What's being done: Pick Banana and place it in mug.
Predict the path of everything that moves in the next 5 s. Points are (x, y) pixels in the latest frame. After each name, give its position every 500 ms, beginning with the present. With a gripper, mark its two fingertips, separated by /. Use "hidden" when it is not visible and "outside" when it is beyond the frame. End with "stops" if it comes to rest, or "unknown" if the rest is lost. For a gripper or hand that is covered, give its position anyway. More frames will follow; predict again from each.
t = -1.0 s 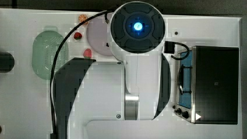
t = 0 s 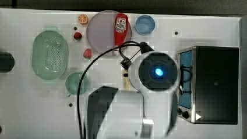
peeled yellow banana: (127, 76) (127, 76) hidden hidden (129, 75) (128, 69) hidden (80, 64) (79, 71) (79, 81) (78, 85)
robot gripper: (136, 78)/(158, 67) (125, 72)/(144, 68) (123, 76)/(137, 71) (123, 76)/(134, 72) (126, 75)/(133, 72) (127, 71)/(132, 67) (117, 66)/(124, 61) (82, 66)/(91, 63) (74, 73)/(82, 70) (74, 82)/(81, 79) (70, 85)/(82, 81)

